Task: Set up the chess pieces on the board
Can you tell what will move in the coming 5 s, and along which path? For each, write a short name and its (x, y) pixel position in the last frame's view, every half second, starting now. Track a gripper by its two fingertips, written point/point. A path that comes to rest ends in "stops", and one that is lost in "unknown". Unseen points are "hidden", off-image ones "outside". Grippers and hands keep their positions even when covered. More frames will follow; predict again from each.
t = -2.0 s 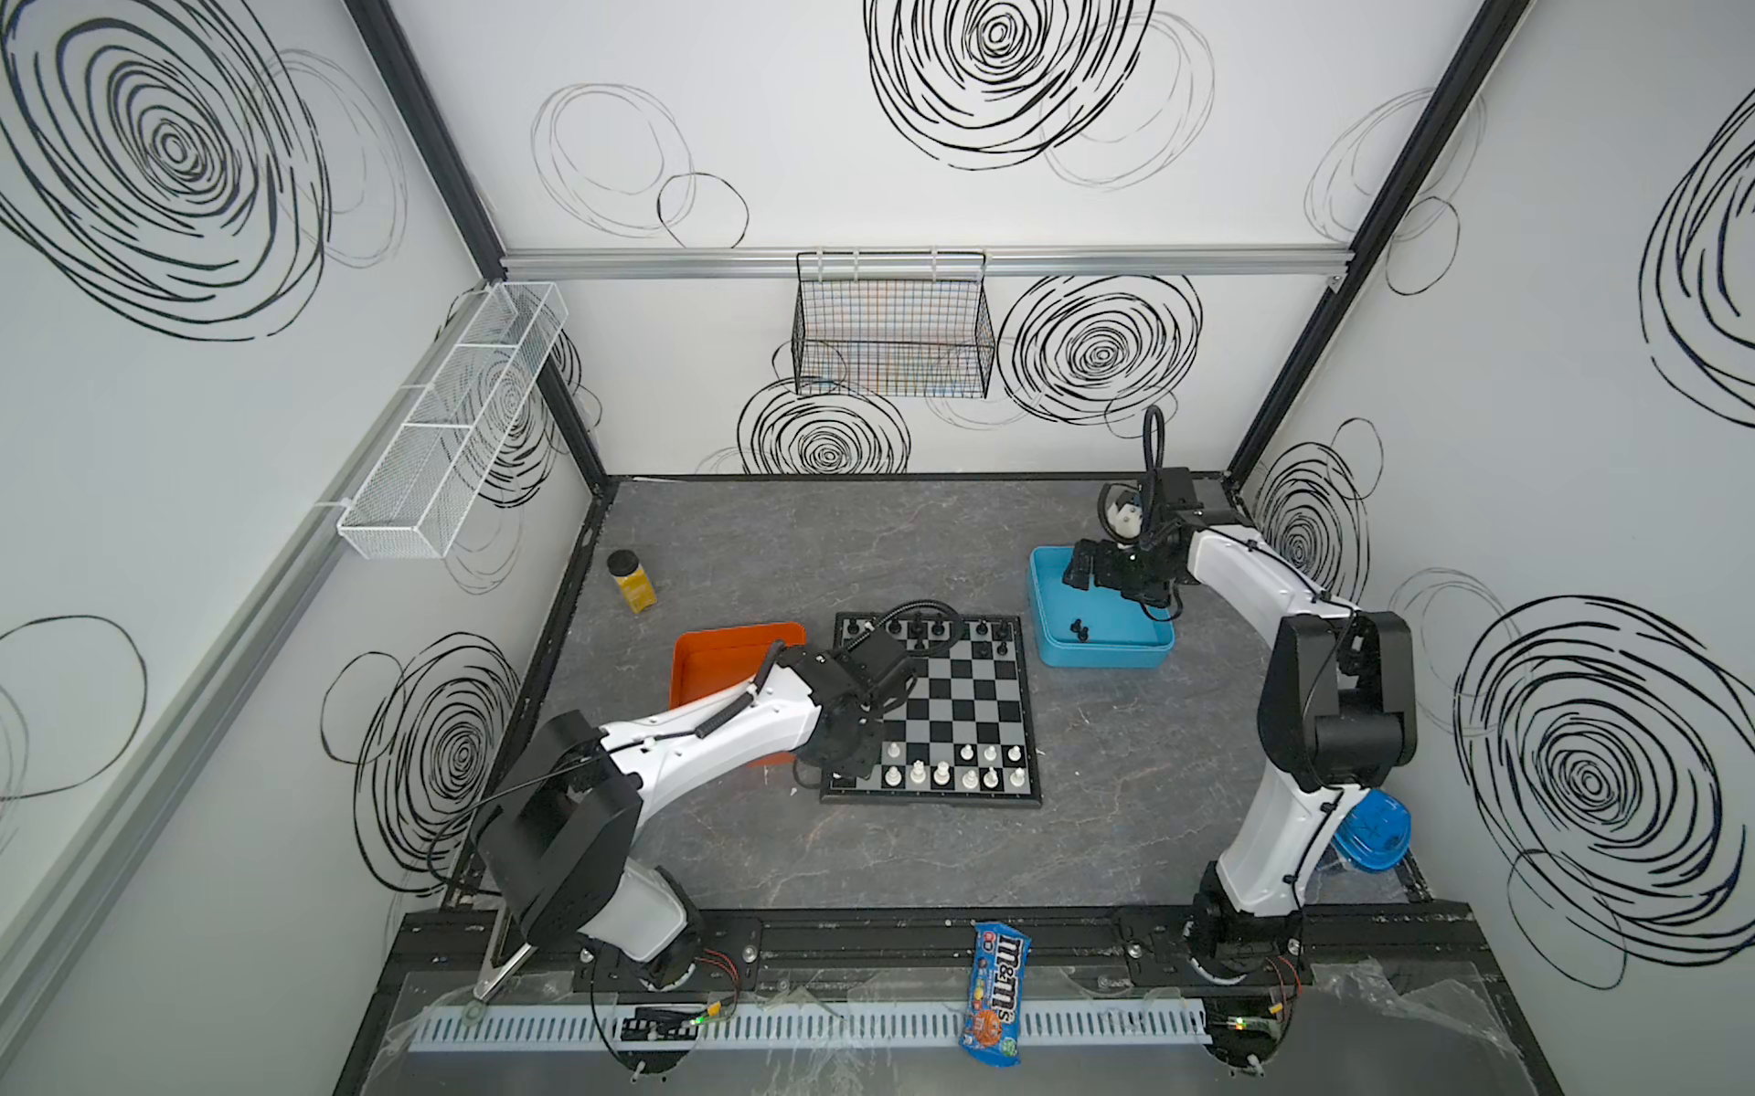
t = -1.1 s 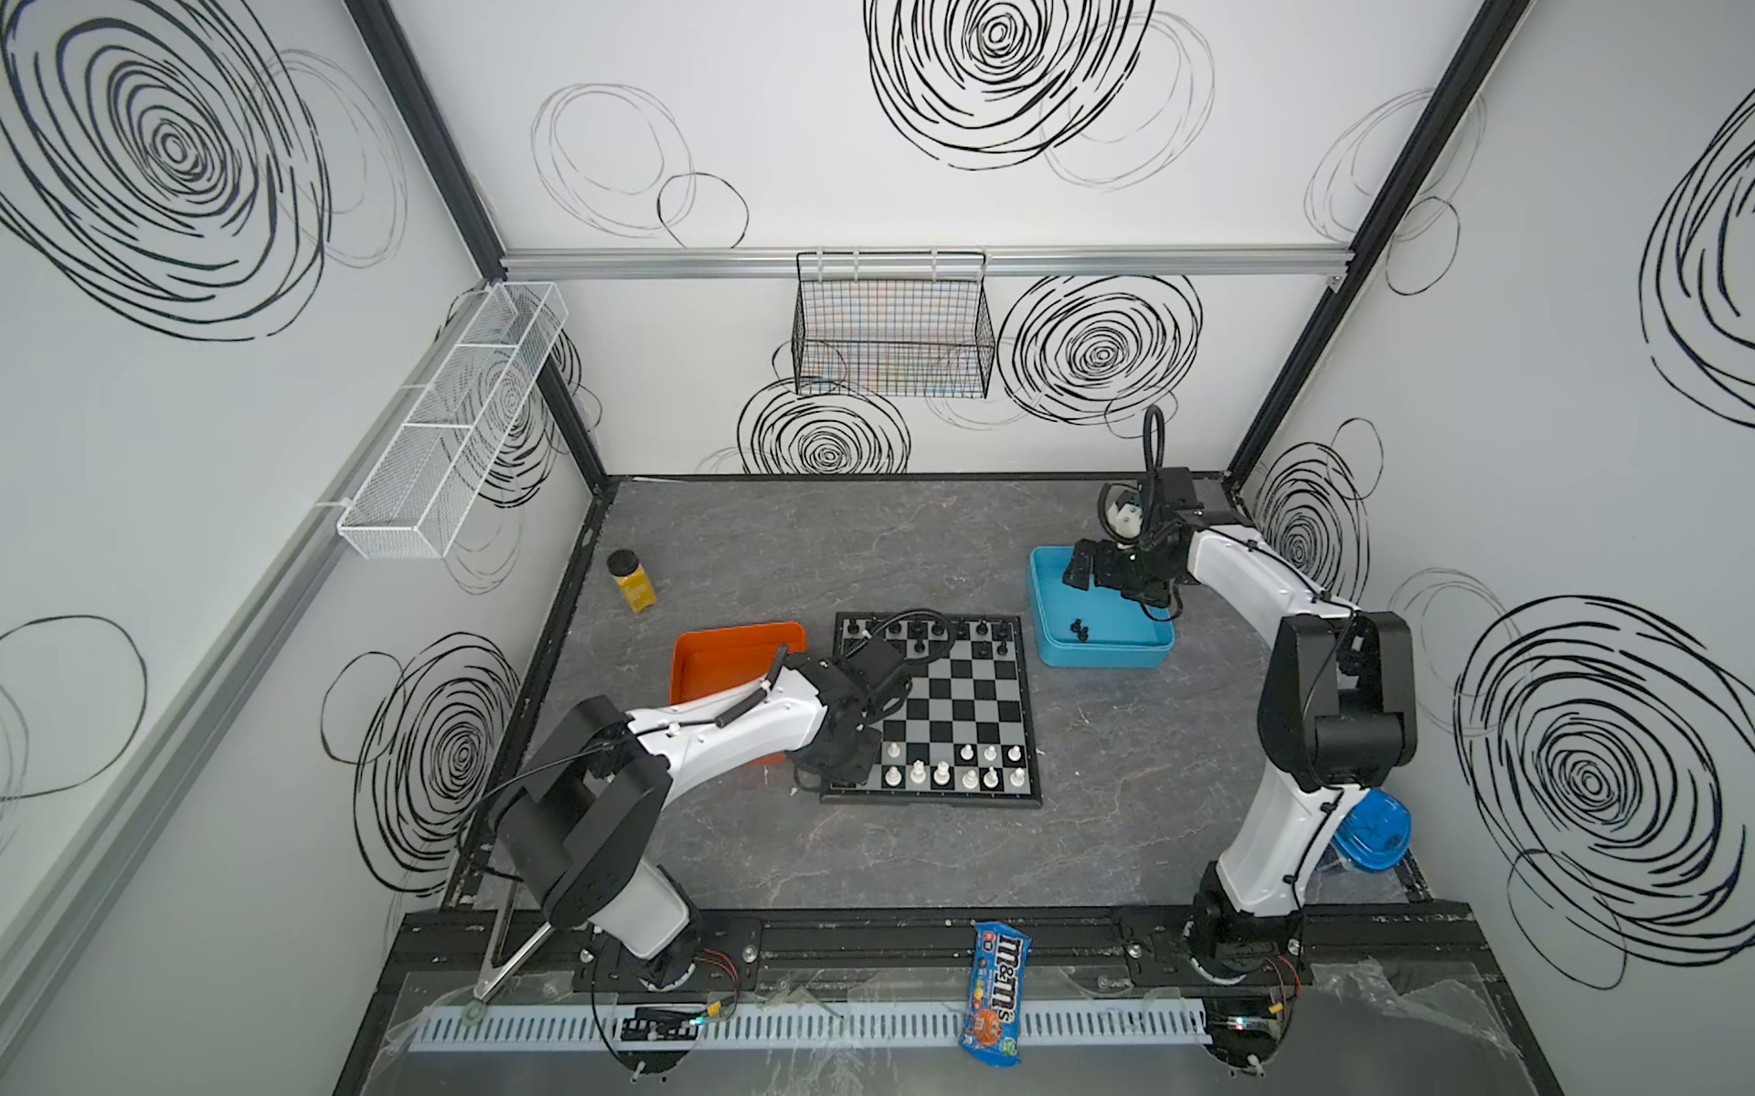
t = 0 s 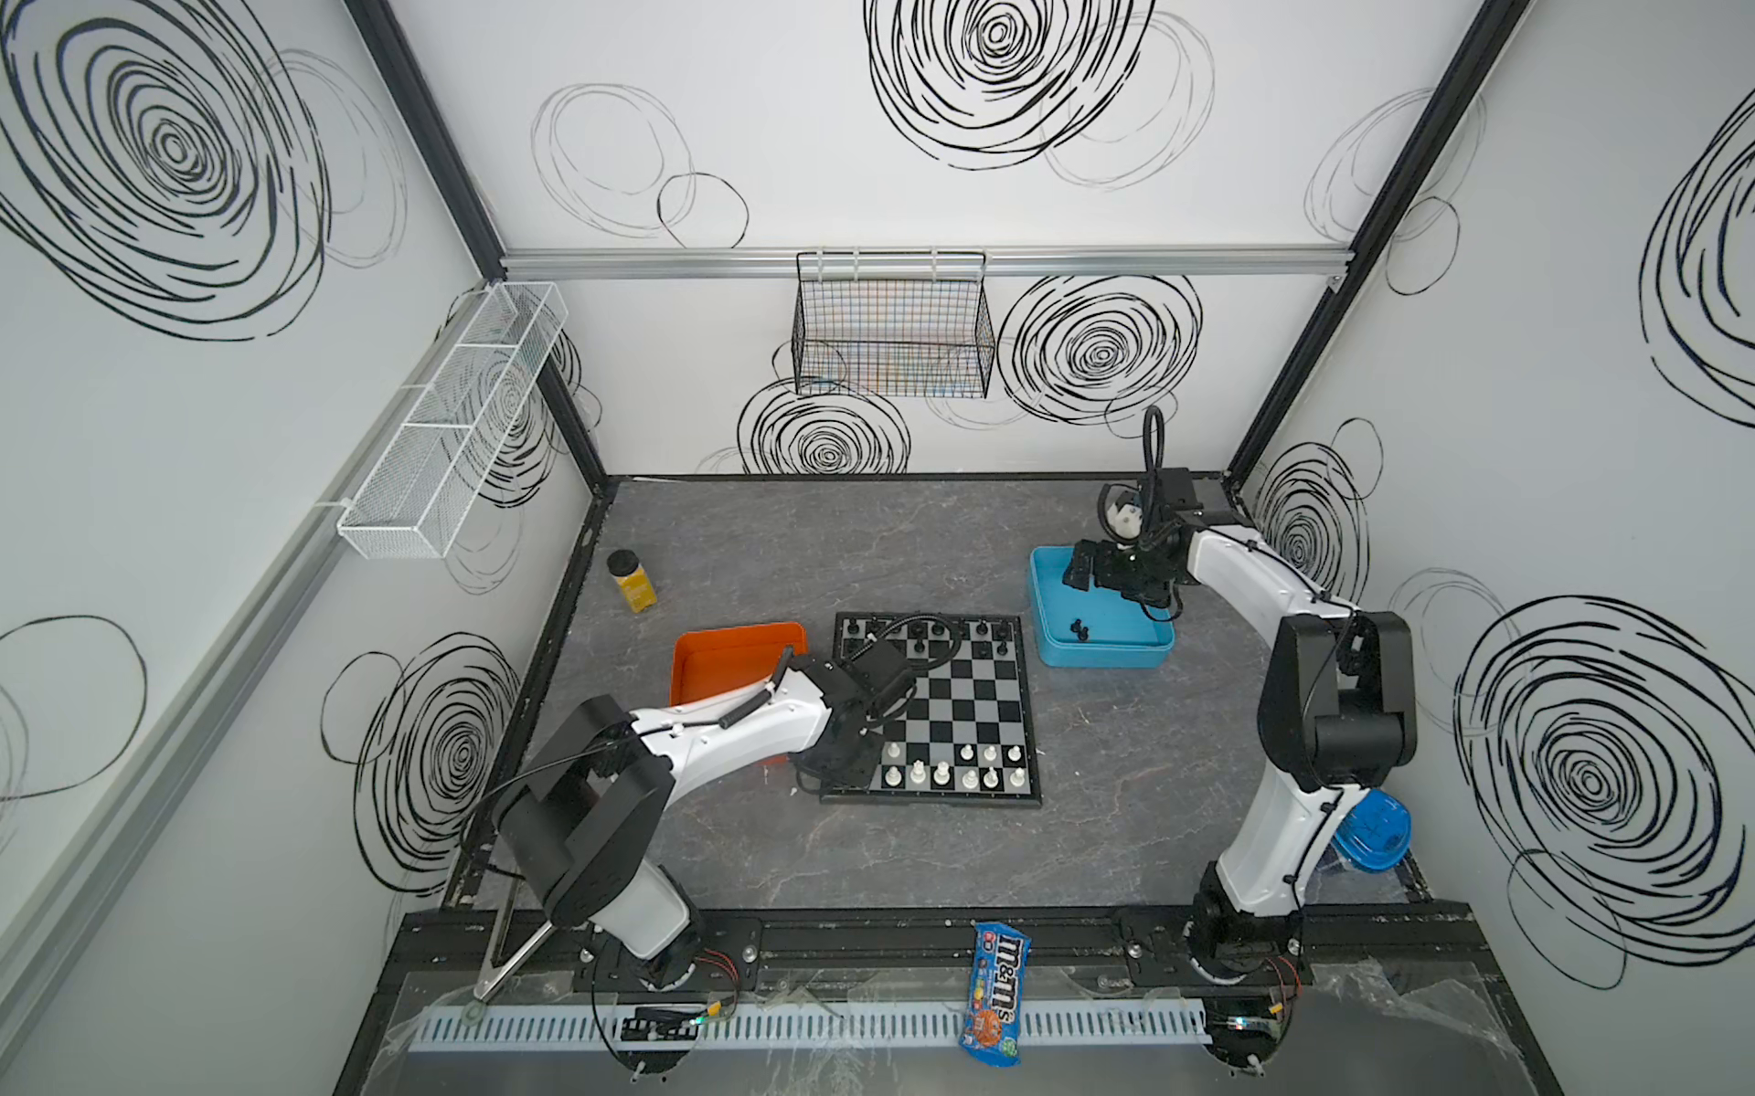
left gripper: (836, 751)/(850, 753) (836, 751)/(851, 753) (835, 747)/(857, 750) (841, 728)/(863, 733) (846, 651)/(868, 655) (838, 592)/(860, 595) stops
right gripper: (1089, 592)/(1108, 597) (1089, 592)/(1108, 597) (1089, 592)/(1108, 597) (1091, 586)/(1110, 591) (1098, 576)/(1117, 582) (1089, 598)/(1109, 602) (1075, 618)/(1094, 620) (1072, 623)/(1090, 625) (1071, 624)/(1086, 625) (1069, 624)/(1083, 624) (1069, 611)/(1083, 611)

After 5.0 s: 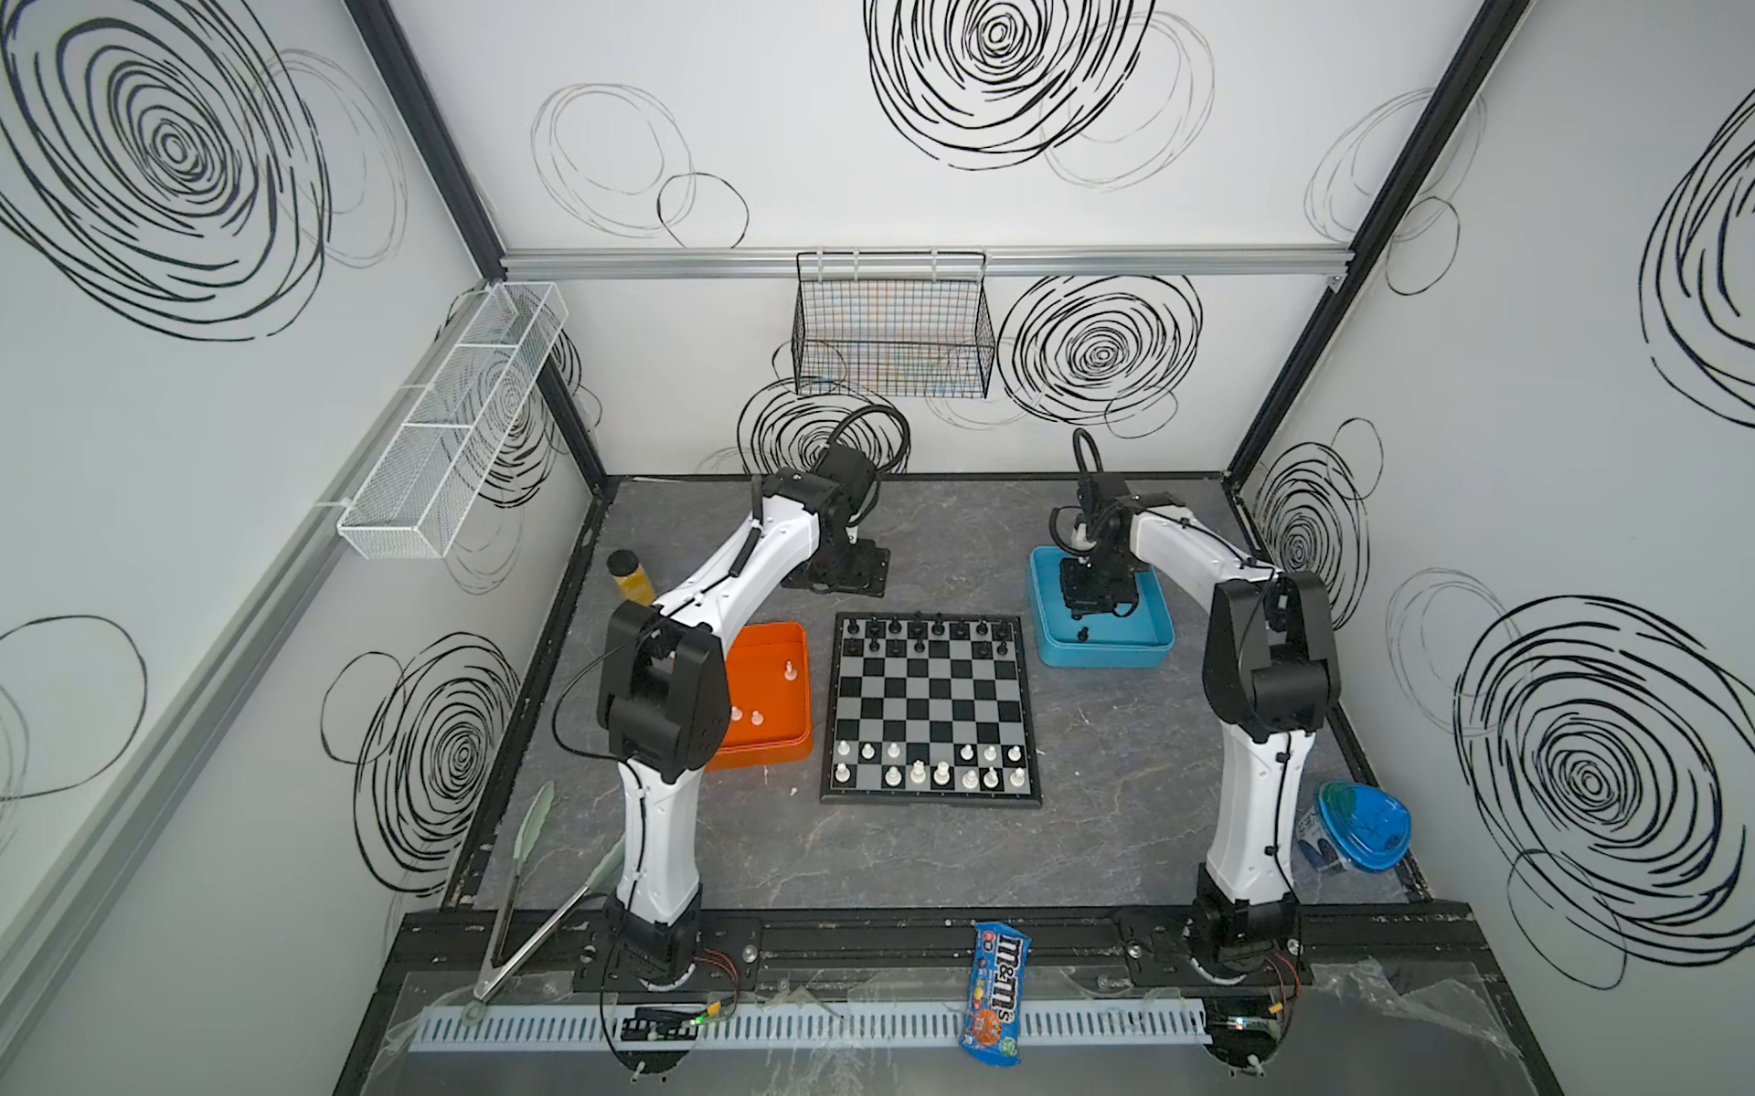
black chess pawn: (1075, 614) hidden hidden hidden hidden (960, 647) stops
left gripper: (839, 589)/(861, 592) (832, 594)/(854, 597) (817, 608)/(839, 611) (797, 616)/(819, 619) stops
right gripper: (1069, 611)/(1083, 611) (1060, 587)/(1073, 584) (993, 606)/(1007, 603) (969, 634)/(983, 631) (961, 640)/(975, 637) stops

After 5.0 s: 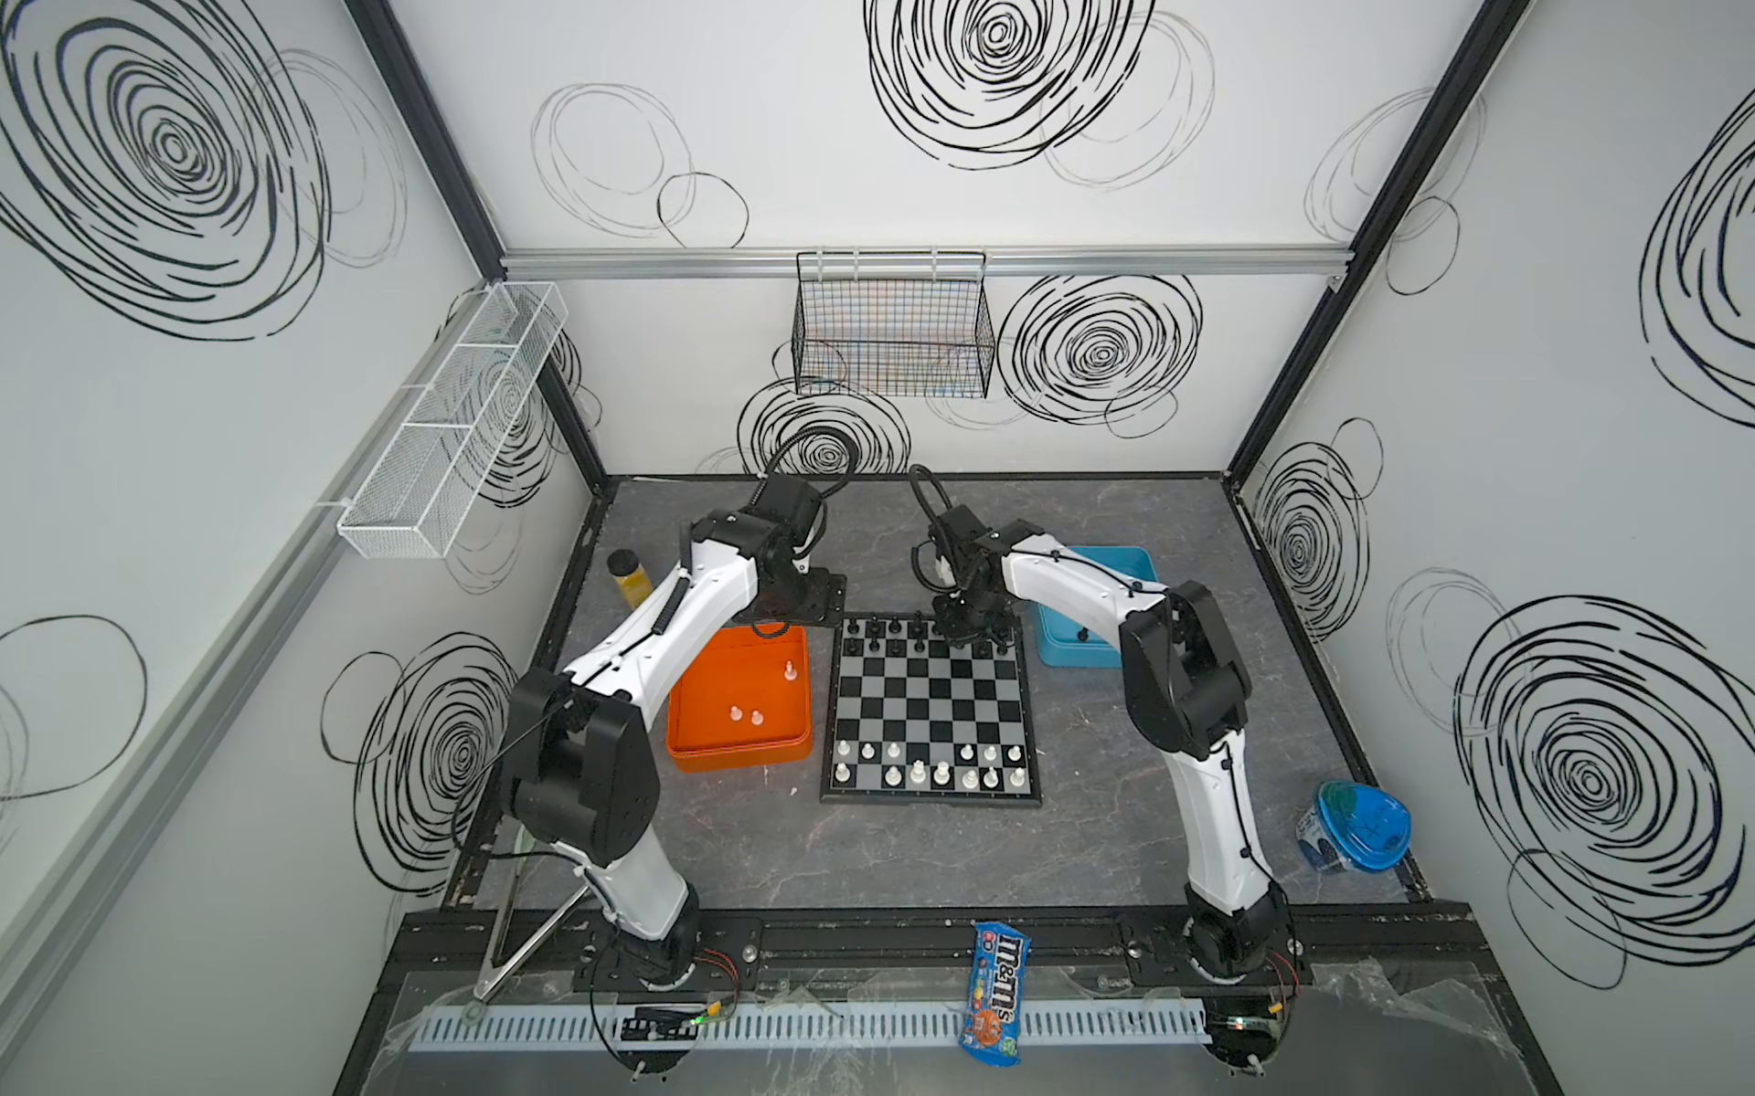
left gripper: (795, 616)/(817, 619) (795, 619)/(817, 622) (795, 619)/(817, 622) (795, 619)/(817, 622) (795, 619)/(817, 622) (795, 619)/(817, 622) (789, 623)/(810, 626) (764, 639)/(786, 642) (757, 653)/(779, 653) stops
right gripper: (954, 644)/(968, 644) (952, 639)/(969, 639) (954, 643)/(970, 643) (954, 645)/(971, 645) (954, 646)/(971, 646) (952, 645)/(971, 645) (961, 613)/(980, 613) (998, 571)/(1017, 571) (1039, 585)/(1058, 585) (1040, 603)/(1059, 606) (1045, 605)/(1064, 608)

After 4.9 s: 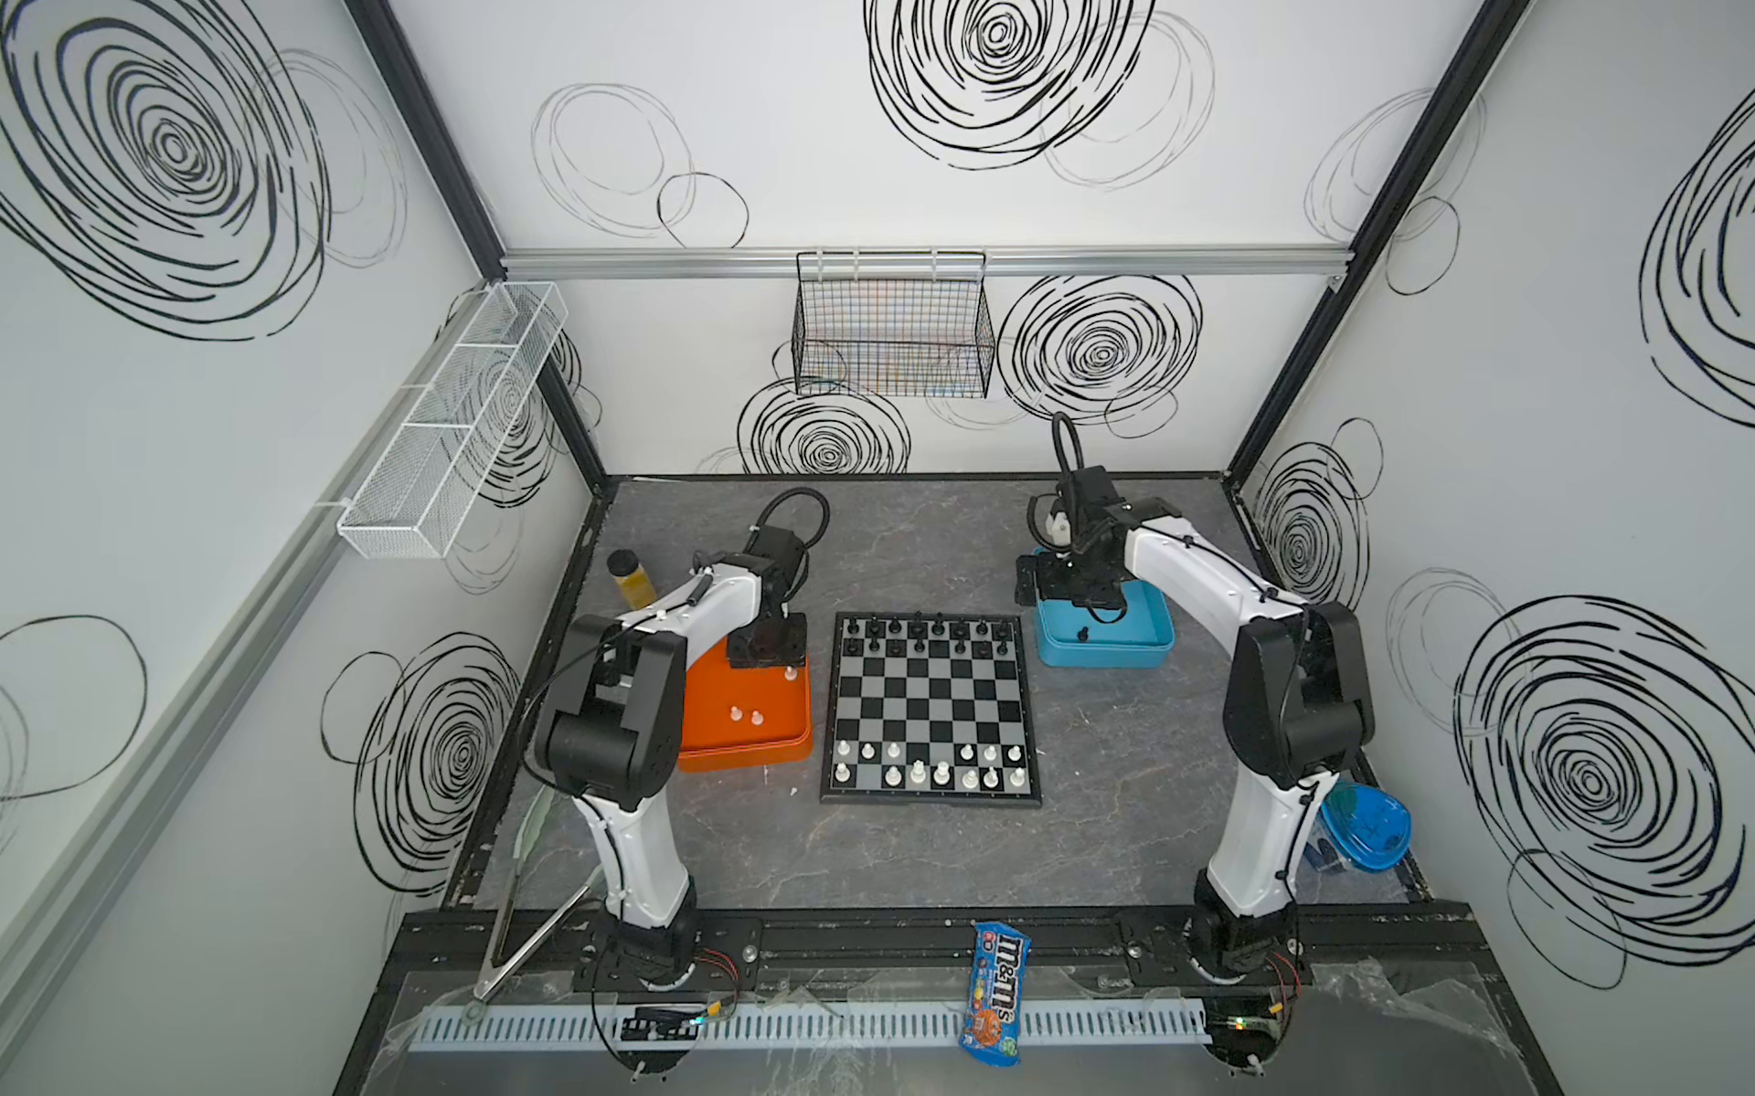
left gripper: (765, 663)/(787, 663) (768, 663)/(790, 663) (776, 666)/(798, 666) (779, 669)/(801, 669) (784, 669)/(795, 669) (776, 662)/(787, 664) (803, 686)/(814, 691) (826, 724)/(837, 730) (844, 739)/(854, 745) (855, 753)/(866, 758) (861, 764)/(872, 767)
right gripper: (1045, 606)/(1064, 608) (1045, 603)/(1064, 606) (1045, 603)/(1064, 606) (1045, 603)/(1064, 606) (1045, 603)/(1064, 606) (1045, 598)/(1064, 601) (1055, 591)/(1074, 594) (1068, 595)/(1088, 598) (1080, 595)/(1099, 598) stops

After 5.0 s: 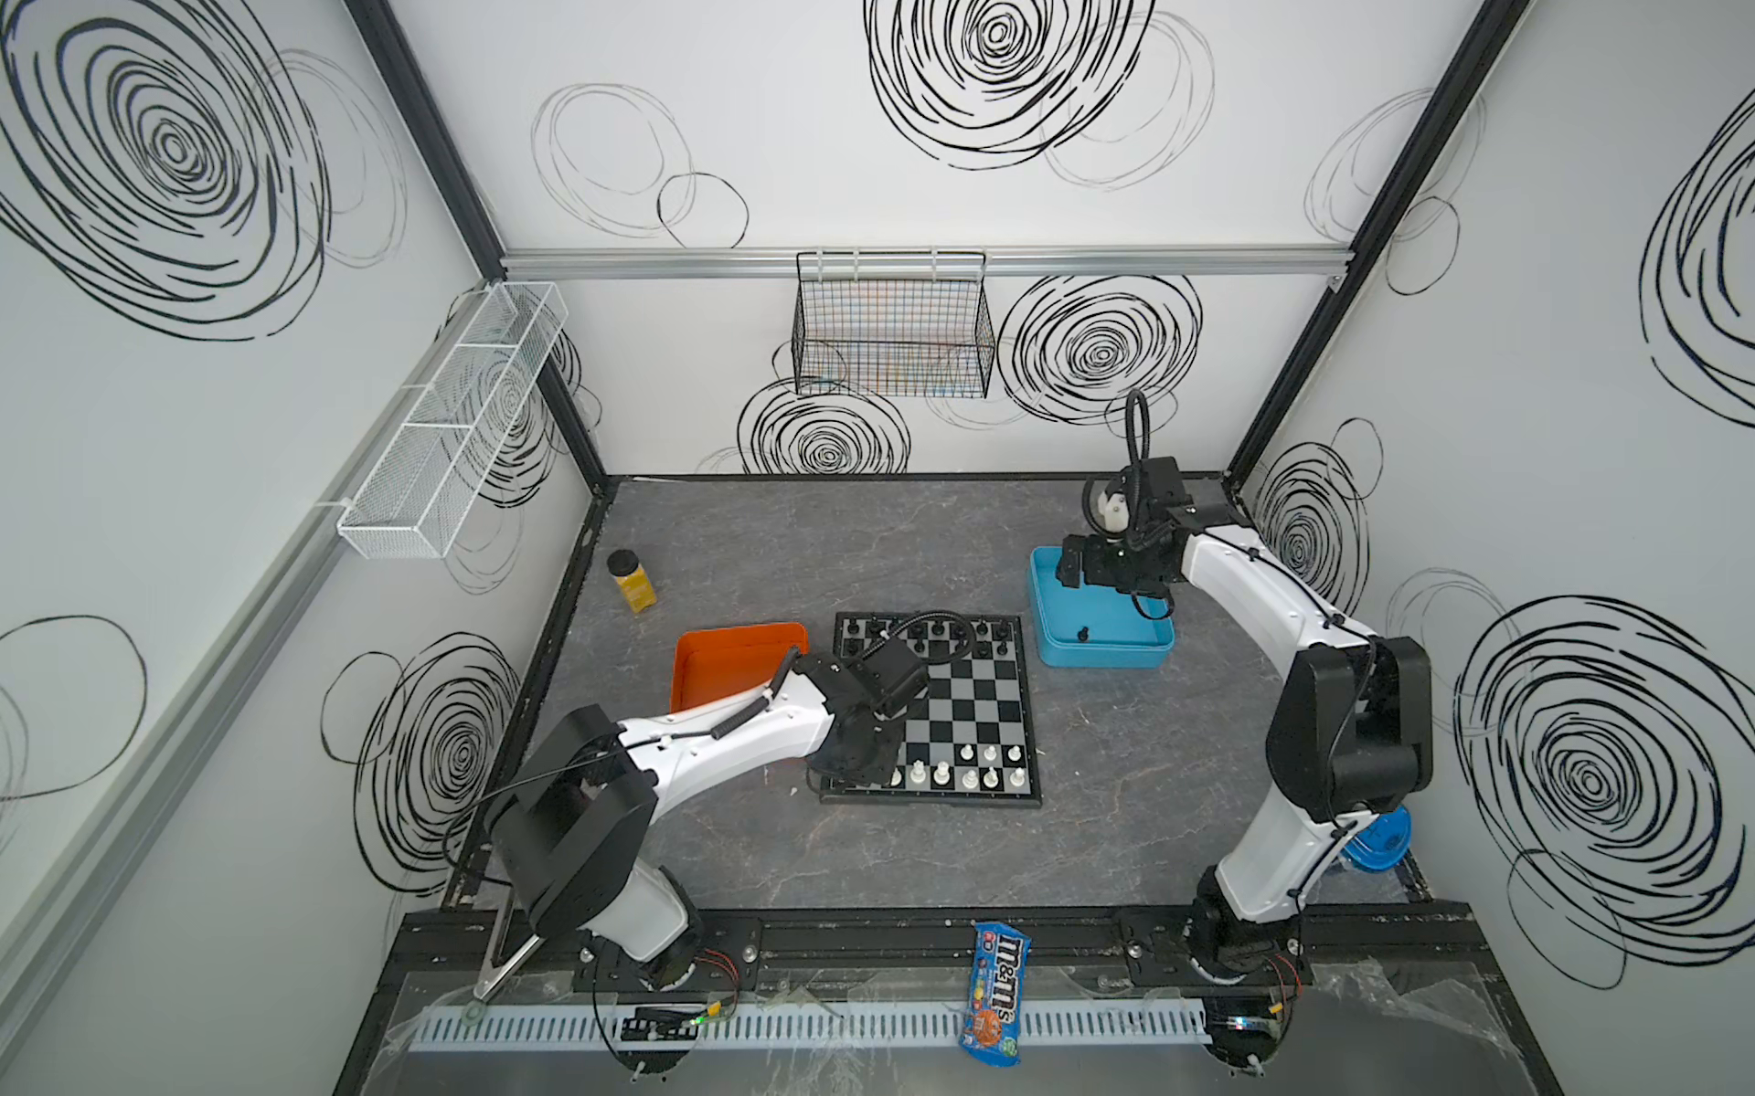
left gripper: (861, 764)/(872, 767) (863, 768)/(874, 771) (863, 764)/(876, 768) (862, 751)/(879, 755) (853, 732)/(873, 738) (820, 700)/(841, 706) (777, 683)/(799, 685) (754, 688)/(776, 688) (733, 687)/(755, 687) (724, 697)/(746, 697) (724, 703)/(746, 703)

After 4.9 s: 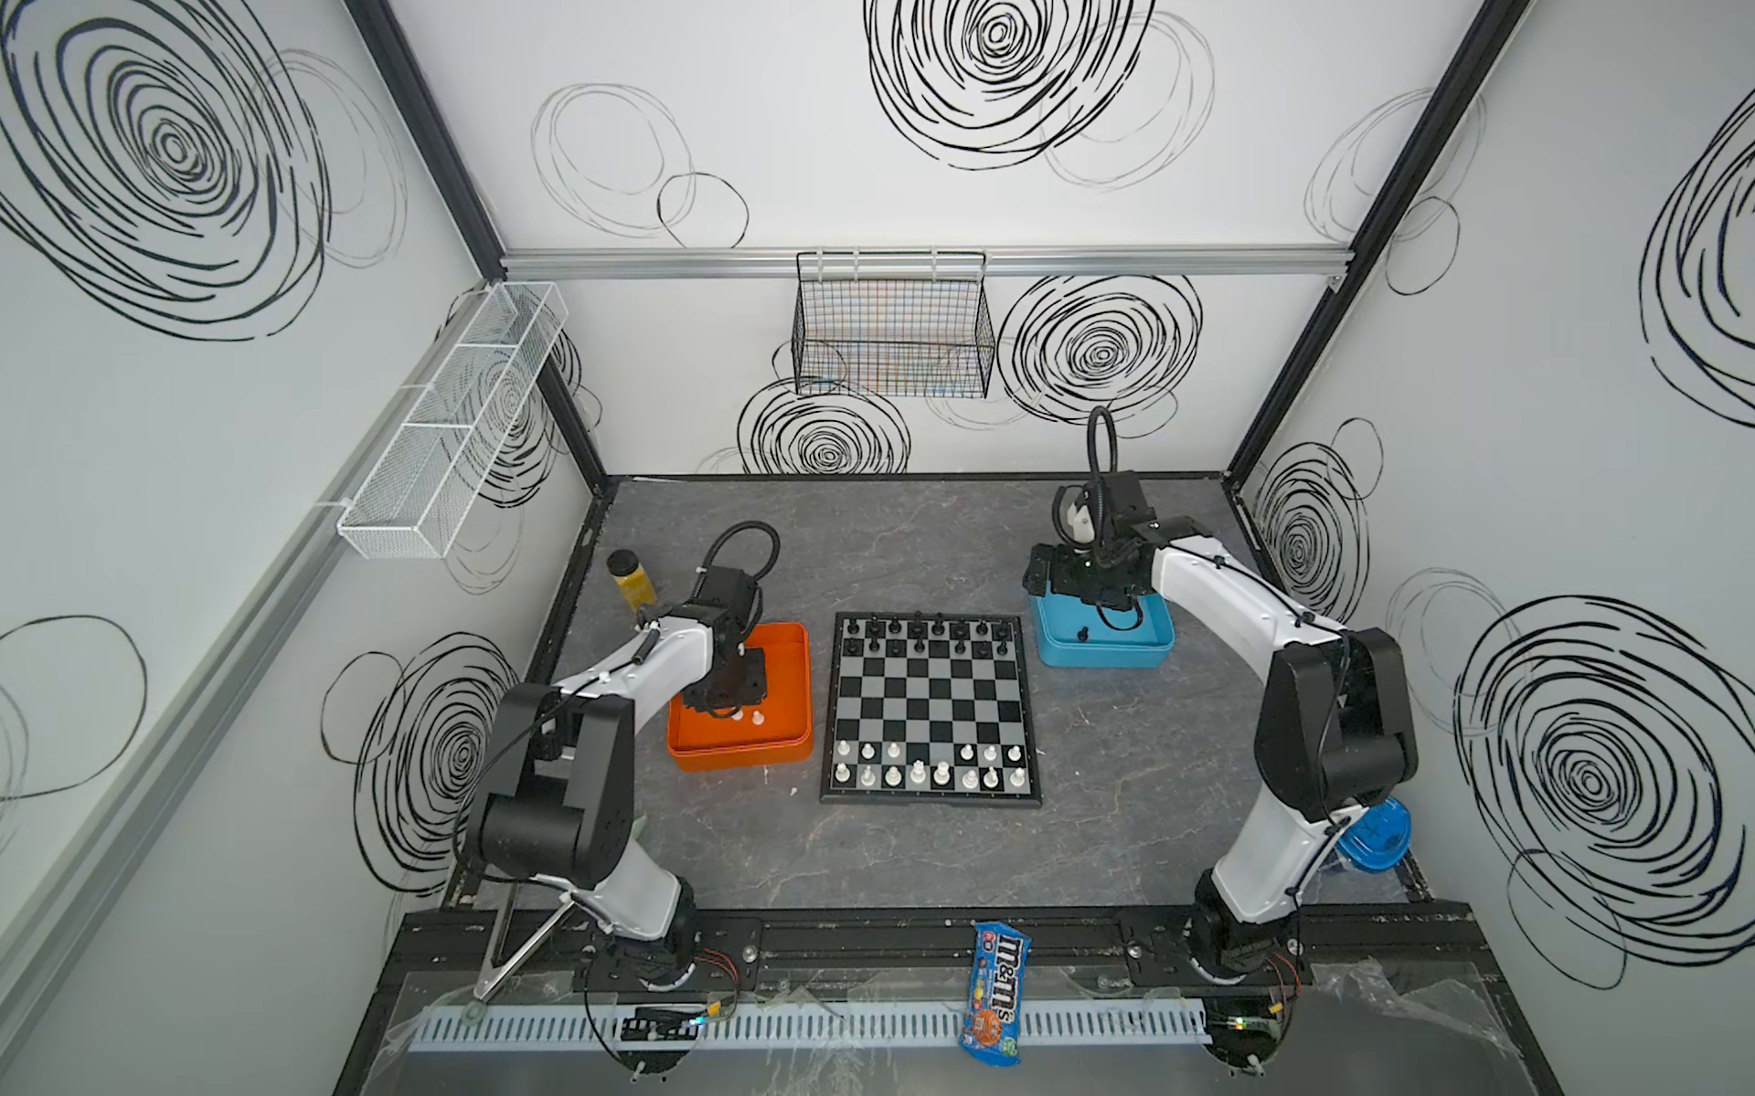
left gripper: (724, 701)/(746, 701) (724, 707)/(746, 707) (727, 710)/(743, 710) (764, 698)/(775, 700) (821, 680)/(832, 684) (865, 680)/(876, 686) (889, 710)/(899, 715) (911, 737)/(922, 743) stops

